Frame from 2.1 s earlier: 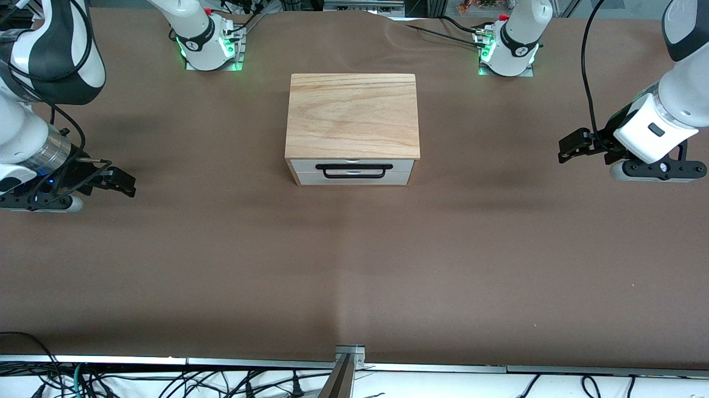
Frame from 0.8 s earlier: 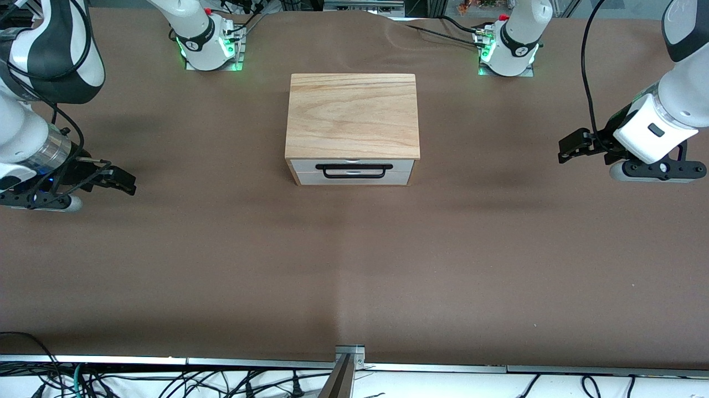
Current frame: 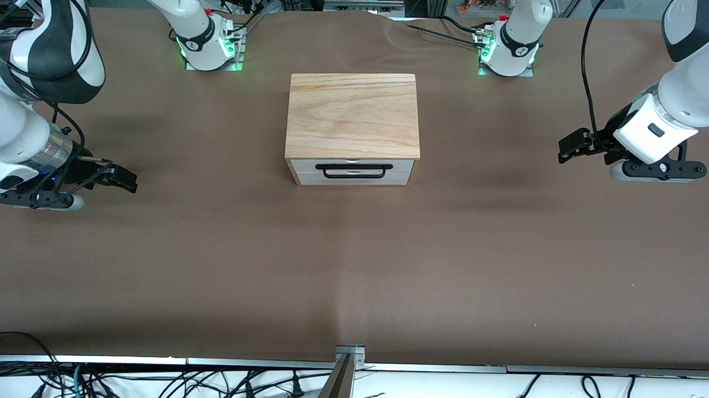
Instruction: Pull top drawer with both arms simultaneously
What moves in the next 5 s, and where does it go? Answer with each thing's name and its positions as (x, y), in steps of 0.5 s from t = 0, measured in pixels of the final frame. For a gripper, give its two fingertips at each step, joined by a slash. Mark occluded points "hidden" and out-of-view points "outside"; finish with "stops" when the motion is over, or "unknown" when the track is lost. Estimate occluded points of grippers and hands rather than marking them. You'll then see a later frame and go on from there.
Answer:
robot's left gripper: (560, 158)/(603, 160) (560, 158)/(602, 160) (546, 164)/(585, 166) (488, 169)/(519, 178) (439, 172)/(462, 184) (410, 179)/(425, 193) (389, 172)/(397, 186) (381, 168)/(388, 182) (379, 172)/(382, 177) stops
robot's right gripper: (95, 186)/(134, 190) (98, 185)/(137, 188) (161, 196)/(195, 197) (240, 199)/(270, 201) (284, 200)/(314, 196) (310, 192)/(335, 185) (316, 181)/(338, 172) (321, 177)/(337, 170) (321, 177)/(334, 170) (326, 175)/(335, 170) (328, 174)/(333, 172)

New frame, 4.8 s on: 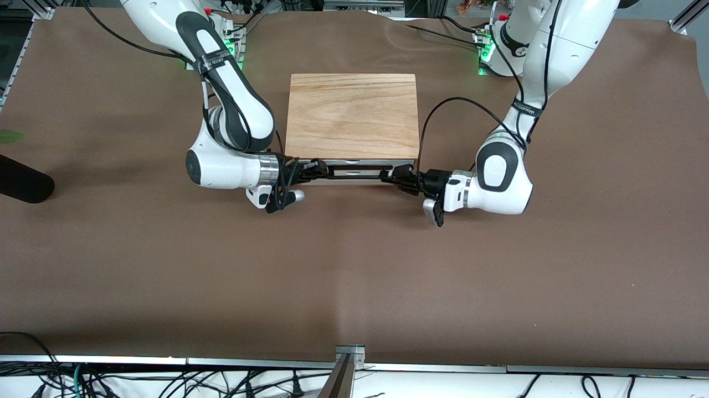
white-fronted wooden drawer with black handle: (352, 135) (352, 139) (352, 149) (351, 161) (351, 176) (350, 190) stops
robot's left gripper: (379, 174)/(381, 177) (380, 178)/(381, 181) (378, 189)/(380, 192) (377, 198)/(378, 201) (376, 220)/(378, 223) (377, 234)/(379, 237) (375, 236)/(381, 244) (377, 234)/(386, 246) (379, 235)/(391, 247) (410, 236)/(432, 253) (469, 246)/(499, 267)
robot's right gripper: (328, 174)/(333, 172) (328, 178)/(333, 176) (326, 188)/(331, 186) (325, 196)/(329, 193) (324, 217)/(328, 215) (323, 231)/(328, 229) (328, 230)/(332, 229) (324, 233)/(335, 228) (303, 244)/(322, 237) (249, 253)/(270, 246) (171, 246)/(196, 240)

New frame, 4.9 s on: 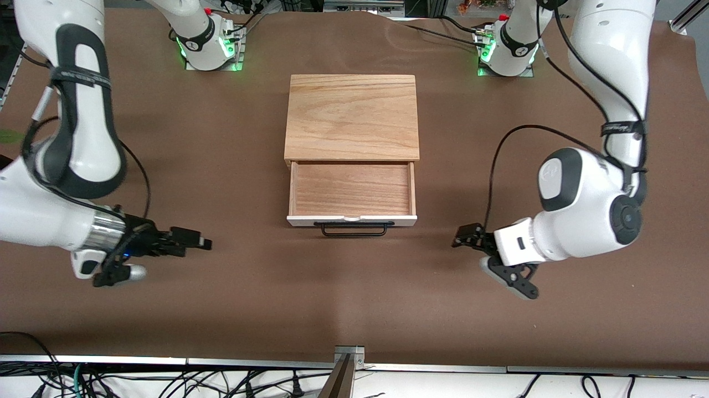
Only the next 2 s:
robot's left gripper: (455, 244)/(483, 264) (535, 246)/(577, 269) (582, 211)/(630, 223) (582, 187)/(629, 191) (584, 173)/(629, 176)
robot's right gripper: (184, 251)/(208, 245) (118, 226)/(149, 220) (78, 205)/(117, 203) (73, 167)/(114, 168) (64, 158)/(106, 159)

